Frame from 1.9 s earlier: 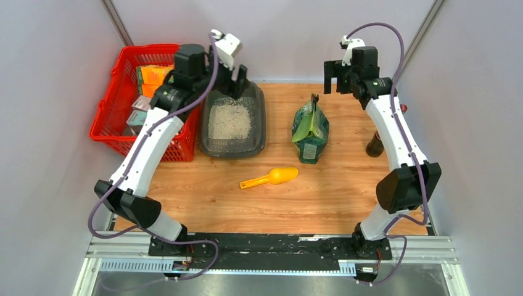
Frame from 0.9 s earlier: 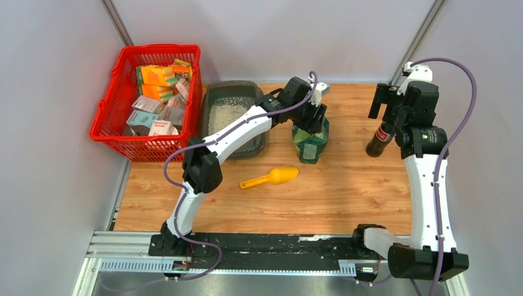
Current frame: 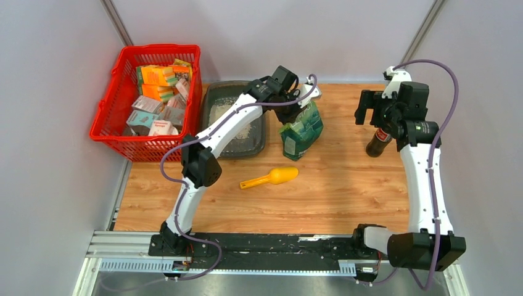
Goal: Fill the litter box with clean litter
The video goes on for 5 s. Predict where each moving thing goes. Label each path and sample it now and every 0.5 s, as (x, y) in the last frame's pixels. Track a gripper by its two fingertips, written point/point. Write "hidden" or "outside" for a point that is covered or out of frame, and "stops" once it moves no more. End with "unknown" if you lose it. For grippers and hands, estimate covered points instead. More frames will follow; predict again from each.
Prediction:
black bag clip: hidden (309, 101) (311, 102) (312, 103) (313, 104) (314, 105) (313, 109) (313, 110) (313, 110) (320, 134) (328, 164)
robot's left gripper: (294, 121)/(294, 121) (291, 106)/(292, 111) (305, 94)/(308, 100) (299, 112)/(299, 112) (298, 106)/(298, 106) (298, 111)/(298, 111) (298, 114)/(298, 114) (298, 114)/(298, 114) (299, 113)/(299, 113) (301, 107)/(301, 108) (293, 87)/(297, 100)
robot's right gripper: (356, 114)/(383, 114) (346, 108)/(370, 106) (337, 111)/(358, 105) (334, 110)/(353, 103) (332, 114)/(342, 93) (324, 113)/(329, 94) (317, 115)/(317, 101) (322, 118)/(321, 106) (320, 112)/(320, 109) (331, 114)/(331, 109) (331, 164)/(332, 161)

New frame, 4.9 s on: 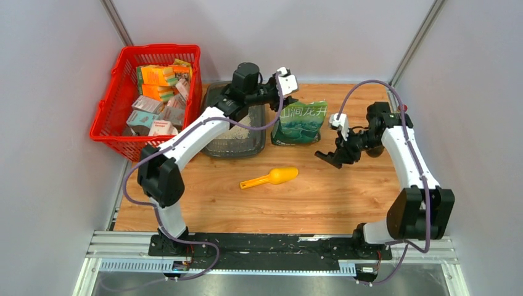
black bag clip: (328, 159) (328, 190) stops
robot's left gripper: (295, 87)/(299, 100) (272, 99)/(281, 109) (264, 91)/(276, 90) (274, 99)/(282, 96) (285, 87)/(285, 87) (288, 84)/(288, 84) (286, 86)/(286, 86) (280, 74)/(285, 87) (295, 85)/(297, 99) (293, 89)/(294, 97) (294, 102)/(294, 102)
robot's right gripper: (332, 161)/(333, 158) (330, 191)/(331, 190) (334, 163)/(344, 157) (336, 118)/(351, 112) (330, 91)/(345, 89) (311, 89)/(321, 79) (302, 97)/(303, 93) (299, 97)/(299, 97) (299, 95)/(299, 95) (300, 99)/(300, 99) (307, 82)/(321, 70)

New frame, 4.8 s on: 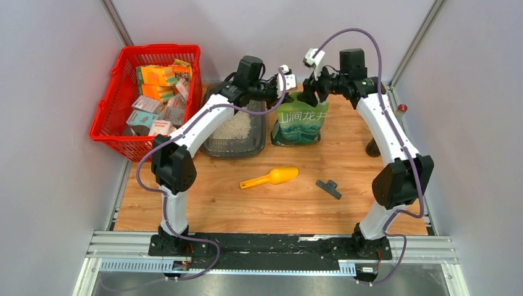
robot's left gripper: (294, 102)/(294, 102) (294, 101)/(294, 101) (294, 100)/(294, 100) (294, 105)/(294, 105) (295, 111)/(295, 111) (295, 100)/(295, 100) (290, 92)/(290, 92) (290, 94)/(290, 94) (288, 72)/(292, 82) (267, 157)/(268, 167) (279, 168)/(280, 182)
robot's right gripper: (299, 98)/(305, 87) (315, 82)/(332, 72) (315, 104)/(332, 96) (317, 111)/(334, 106) (336, 118)/(351, 116) (327, 112)/(327, 112) (325, 105)/(327, 105) (325, 91)/(339, 87) (323, 100)/(339, 93) (318, 129)/(334, 119) (321, 129)/(342, 118)

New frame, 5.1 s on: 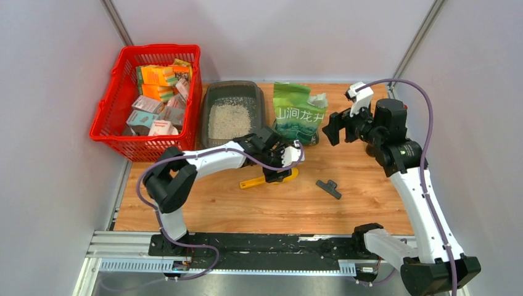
yellow plastic scoop: (271, 177) (271, 177) (271, 182) (305, 89) (301, 80) (301, 80) (301, 80) (301, 80) (293, 84) (282, 90) (280, 94)
robot's left gripper: (280, 167)/(282, 181) (283, 169)/(285, 181) (283, 171)/(285, 183) (281, 95)/(281, 95) (268, 101)/(268, 101) (266, 103)/(272, 111) (261, 100)/(268, 109) (260, 92)/(267, 101) (259, 75)/(267, 89) (258, 72)/(263, 88) (262, 72)/(269, 86)
robot's right gripper: (323, 129)/(343, 118) (328, 133)/(350, 122) (330, 130)/(353, 119) (312, 124)/(329, 111) (307, 122)/(325, 103) (311, 103)/(327, 87) (302, 74)/(313, 65) (299, 81)/(305, 75) (292, 72)/(292, 72) (283, 79)/(283, 79) (281, 83)/(281, 83)

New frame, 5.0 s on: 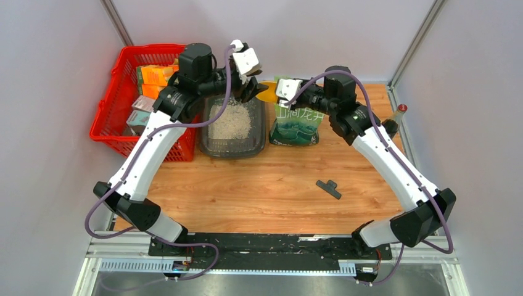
yellow plastic scoop: (280, 94) (279, 94) (286, 87) (295, 79) (298, 78) (300, 78) (302, 79) (304, 83) (306, 88) stops
robot's left gripper: (263, 73)/(268, 86) (267, 86)/(267, 86) (263, 88)/(263, 88) (271, 78)/(271, 78) (274, 80)/(274, 80) (274, 80)/(274, 80) (279, 79)/(279, 79) (272, 81)/(278, 89) (292, 84)/(295, 96) (299, 91)/(299, 91) (300, 91)/(300, 91)
robot's right gripper: (281, 84)/(281, 84) (280, 83)/(280, 83) (323, 42)/(346, 27) (330, 67)/(340, 71) (331, 79)/(344, 68) (324, 72)/(330, 75) (316, 73)/(318, 75) (317, 80)/(318, 79) (315, 85)/(317, 84) stops

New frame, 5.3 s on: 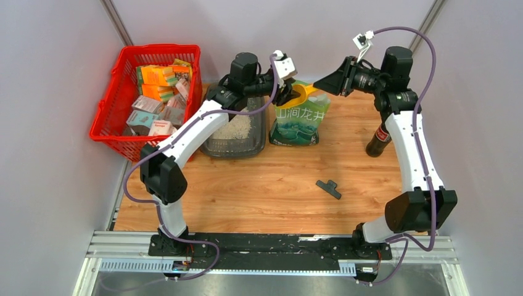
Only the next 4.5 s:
green litter bag: (297, 114) (297, 114) (297, 115) (297, 114) (297, 114) (297, 115) (298, 117) (299, 122) stops
yellow plastic scoop: (305, 92) (331, 67) (334, 73) (334, 79) (334, 87) (333, 94) (332, 97) (328, 106) (324, 118) hidden
robot's left gripper: (295, 82)/(299, 93) (278, 72)/(285, 83) (291, 89)/(291, 89) (274, 72)/(283, 78) (281, 79)/(288, 83) (286, 86)/(286, 86) (284, 88)/(284, 88) (284, 97)/(284, 97) (287, 110)/(287, 110) (288, 106)/(288, 106)
robot's right gripper: (315, 84)/(317, 83) (342, 60)/(345, 58) (343, 67)/(347, 65) (342, 73)/(346, 70) (341, 80)/(345, 78) (337, 87)/(340, 83) (336, 89)/(339, 84) (328, 98)/(330, 92) (321, 115)/(325, 113) (321, 109)/(326, 108)

